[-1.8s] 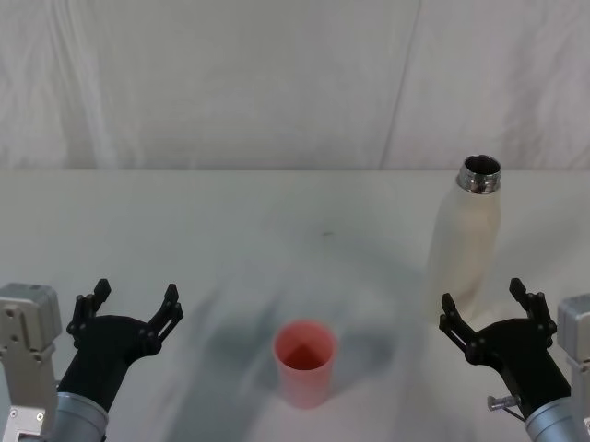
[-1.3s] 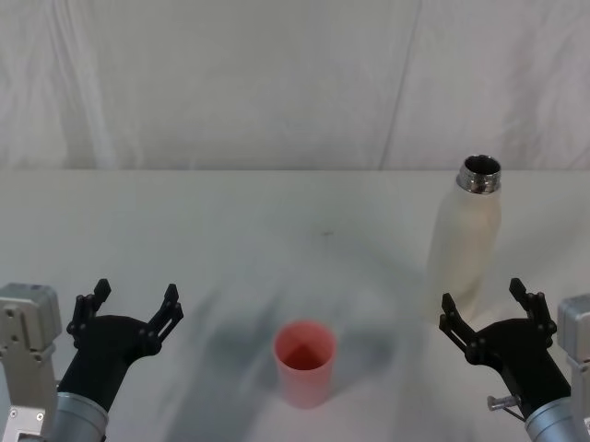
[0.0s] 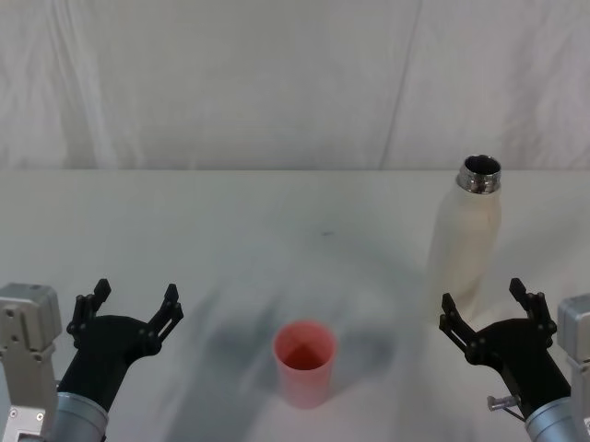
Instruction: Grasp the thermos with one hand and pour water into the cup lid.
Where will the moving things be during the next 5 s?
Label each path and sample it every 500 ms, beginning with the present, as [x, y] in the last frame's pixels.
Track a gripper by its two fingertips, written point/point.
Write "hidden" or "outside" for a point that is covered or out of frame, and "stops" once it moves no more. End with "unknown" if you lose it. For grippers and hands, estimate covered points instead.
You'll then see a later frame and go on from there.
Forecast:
robot's right gripper: [442, 291]/[505, 278] [442, 291]/[505, 278] [441, 291]/[505, 278] [441, 291]/[505, 278] [441, 296]/[502, 284] [441, 293]/[499, 283] [434, 287]/[489, 276] [433, 282]/[486, 269] [431, 275]/[483, 263] [424, 269]/[477, 257] [423, 268]/[476, 256]

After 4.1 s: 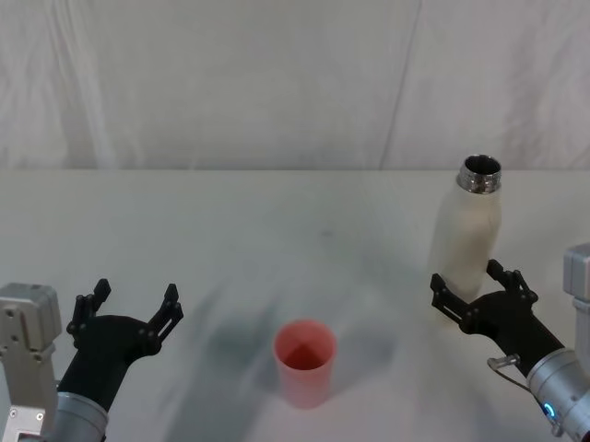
robot's right gripper: [429, 274]/[482, 262] [424, 267]/[476, 256] [423, 269]/[476, 257] [423, 270]/[475, 259] [422, 268]/[473, 258] [421, 264]/[473, 255] [421, 254]/[472, 246] [421, 254]/[471, 246] [421, 254]/[471, 246] [421, 254]/[471, 246] [420, 251]/[472, 240]

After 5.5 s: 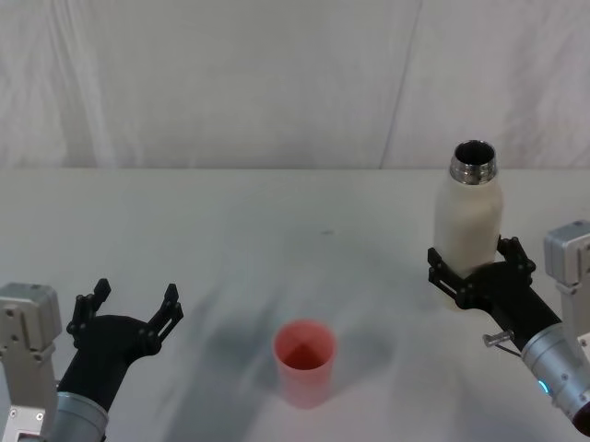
white thermos with steel neck: [467, 228] [475, 235] [462, 244] [449, 254] [436, 263] [431, 272] [427, 280] [424, 285] [419, 288] [412, 291] [409, 291]
robot's right gripper: [426, 246]/[480, 228] [435, 257]/[491, 233] [440, 262]/[498, 232] [426, 273]/[481, 235] [418, 281]/[468, 238] [415, 286]/[459, 242] [413, 291]/[452, 246] [410, 295]/[445, 249] [406, 297]/[438, 252] [401, 301]/[428, 254] [400, 302]/[424, 254]

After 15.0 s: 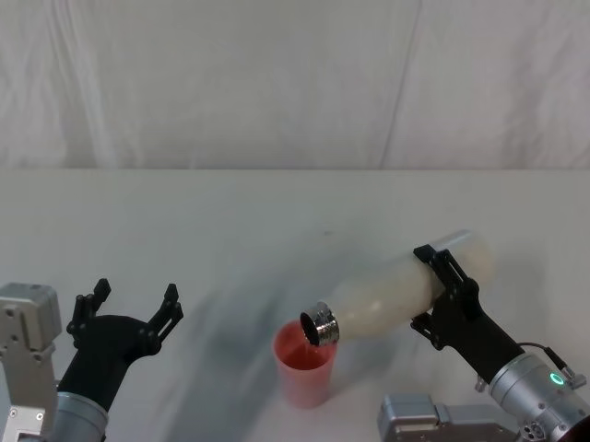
white thermos with steel neck: [399, 287] [399, 287] [399, 287] [399, 287] [398, 286] [397, 288] [399, 287] [422, 259] [473, 242] [507, 241] [526, 246]
robot's right gripper: [394, 295]/[409, 248] [394, 295]/[409, 248] [394, 294]/[409, 247] [394, 294]/[409, 247] [394, 293]/[408, 246] [391, 297]/[407, 249] [389, 299]/[412, 249] [401, 282]/[443, 234] [441, 262]/[495, 227] [473, 259]/[528, 234] [474, 268]/[521, 249]

